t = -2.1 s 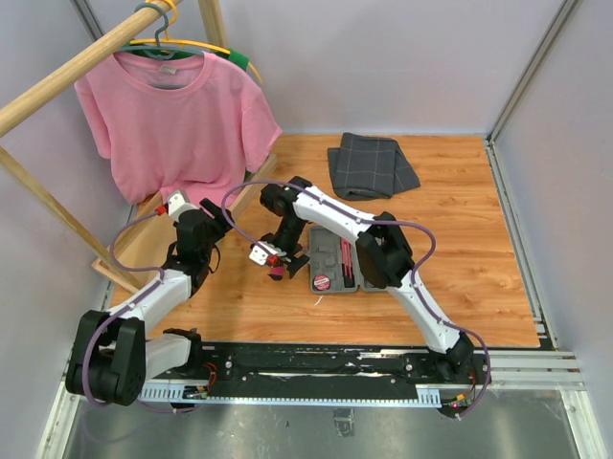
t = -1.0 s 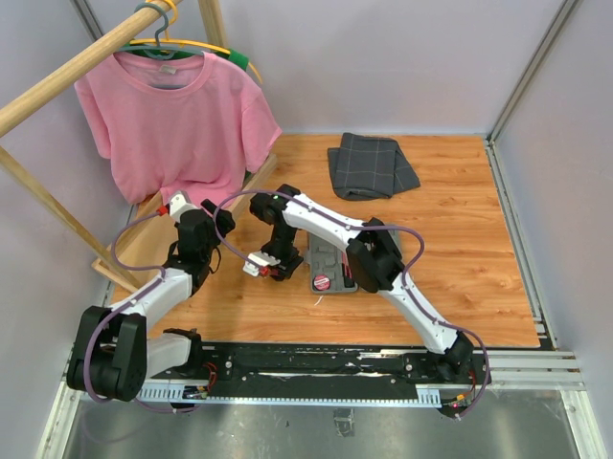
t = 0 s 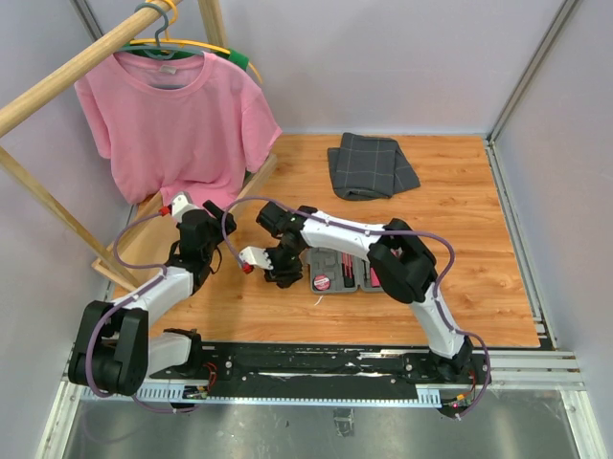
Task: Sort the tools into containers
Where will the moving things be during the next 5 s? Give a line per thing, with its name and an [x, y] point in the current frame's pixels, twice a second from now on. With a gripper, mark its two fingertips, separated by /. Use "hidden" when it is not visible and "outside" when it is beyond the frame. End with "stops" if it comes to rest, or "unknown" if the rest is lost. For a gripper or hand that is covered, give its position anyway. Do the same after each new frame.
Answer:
robot's right gripper: [286, 286]/[282, 276] [281, 290]/[283, 270] [284, 296]/[278, 273] [288, 293]/[281, 276] [287, 288]/[284, 278] [285, 286]/[282, 276] [287, 266]/[285, 255] [316, 245]/[316, 235] [320, 243]/[319, 233] [324, 247]/[322, 231] [315, 228]/[322, 207]

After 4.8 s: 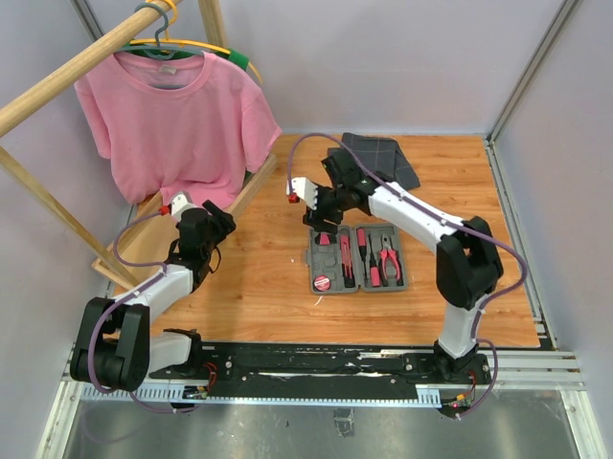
robot's left gripper: [213, 227]/[229, 215] [222, 224]/[238, 213] [248, 219]/[266, 213] [292, 242]/[309, 242] [300, 251]/[311, 251] [305, 254]/[308, 254] [304, 254]/[308, 254] [301, 255]/[308, 255] [303, 256]/[307, 256] stops
robot's right gripper: [316, 231]/[317, 211] [328, 232]/[344, 215] [369, 235]/[393, 232] [402, 252]/[426, 259] [403, 252]/[426, 261] [402, 253]/[424, 261] [400, 253]/[420, 263] [398, 252]/[417, 262] [397, 252]/[416, 262] [396, 255]/[415, 265] [387, 253]/[400, 262]

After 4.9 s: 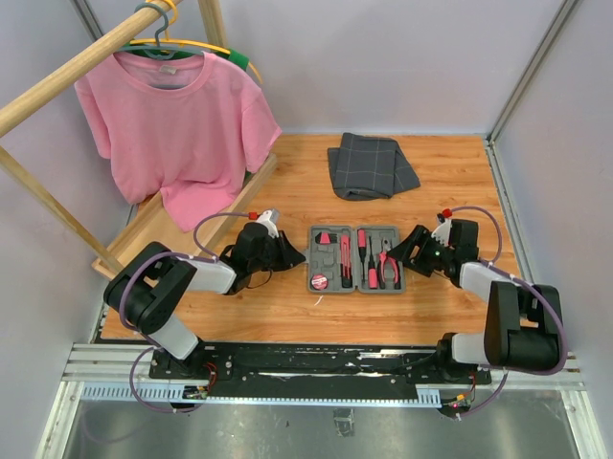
grey tool case: [355, 259] [355, 256] [349, 251] [339, 249] [334, 252] [333, 255] [332, 255] [329, 255] [325, 255] [322, 255] [320, 255]
robot's right gripper: [388, 253]/[402, 262] [388, 249]/[400, 257] [375, 236]/[390, 240] [342, 232]/[357, 232] [322, 239]/[337, 238] [330, 239]/[349, 239] [340, 253]/[360, 253] [335, 255]/[347, 257] stops

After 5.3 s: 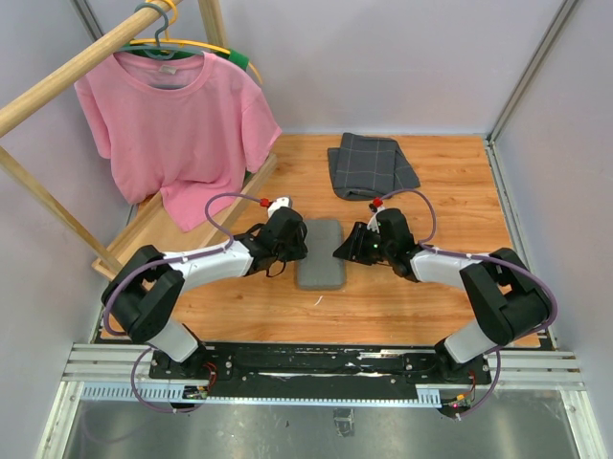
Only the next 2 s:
robot's left gripper: [298, 251]/[307, 250] [297, 249]/[305, 248] [280, 219]/[306, 218] [238, 221]/[270, 216] [216, 247]/[246, 236]
robot's right gripper: [334, 255]/[342, 257] [334, 254]/[344, 256] [342, 235]/[366, 232] [386, 237]/[421, 232] [413, 256]/[449, 259]

